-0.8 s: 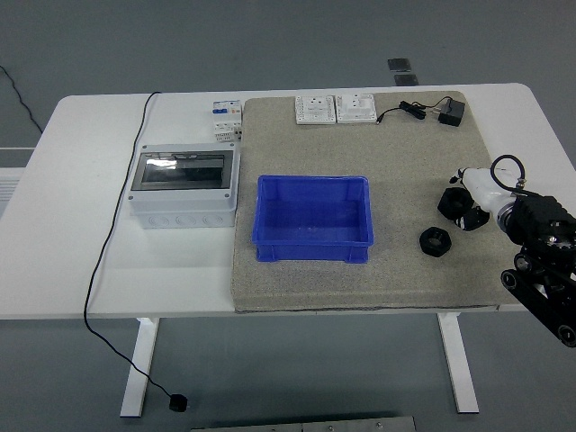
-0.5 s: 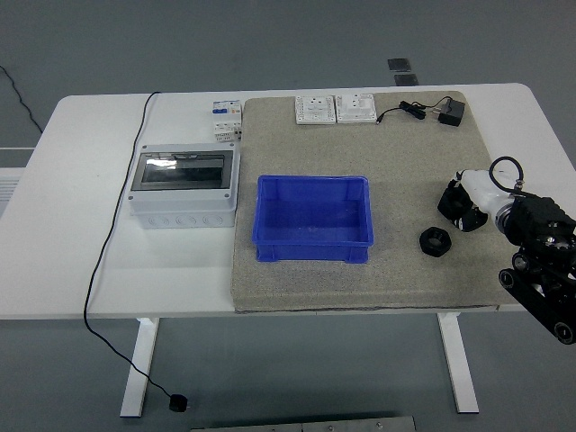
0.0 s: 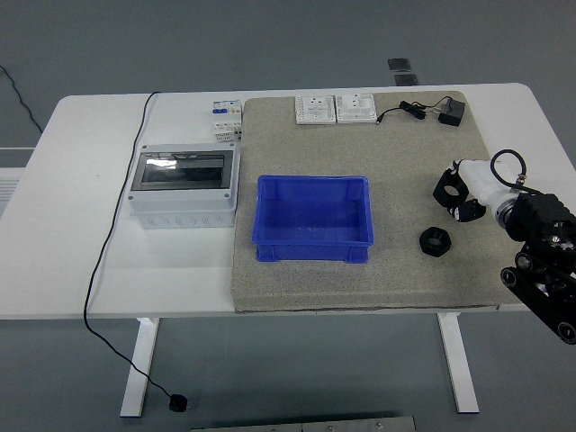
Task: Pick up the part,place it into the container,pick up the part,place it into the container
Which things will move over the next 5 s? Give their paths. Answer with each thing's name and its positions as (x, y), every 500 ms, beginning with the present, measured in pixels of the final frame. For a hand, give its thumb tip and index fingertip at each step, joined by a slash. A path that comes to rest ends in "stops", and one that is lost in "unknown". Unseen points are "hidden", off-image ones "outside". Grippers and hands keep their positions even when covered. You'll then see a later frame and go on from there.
large black hex nut: (450, 192) (362, 188) (329, 200) (318, 223) (310, 231) stops
small black hex nut: (435, 241) (435, 241) hidden hidden (435, 241) (435, 241) (435, 241) (435, 241) (425, 209) (359, 195) (298, 212)
white and black robot hand: (449, 210)/(444, 177) (366, 210)/(352, 172) (336, 222)/(317, 183) (339, 234)/(320, 187) (401, 236)/(391, 183) (443, 251)/(444, 203) (434, 262)/(439, 221) (427, 257)/(432, 224) (417, 224)/(422, 192) (356, 213)/(353, 178) (300, 229)/(292, 194)

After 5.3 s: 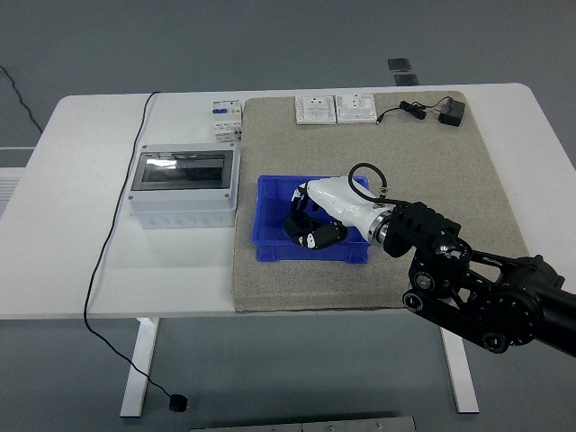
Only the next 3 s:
small black hex nut: (298, 226) (279, 232) stops
white and black robot hand: (300, 239)/(293, 207) (297, 238)/(296, 204) (326, 186)/(337, 154) (427, 175)/(440, 163) (450, 185)/(458, 185) (453, 185)/(457, 187) (455, 182)/(456, 184)

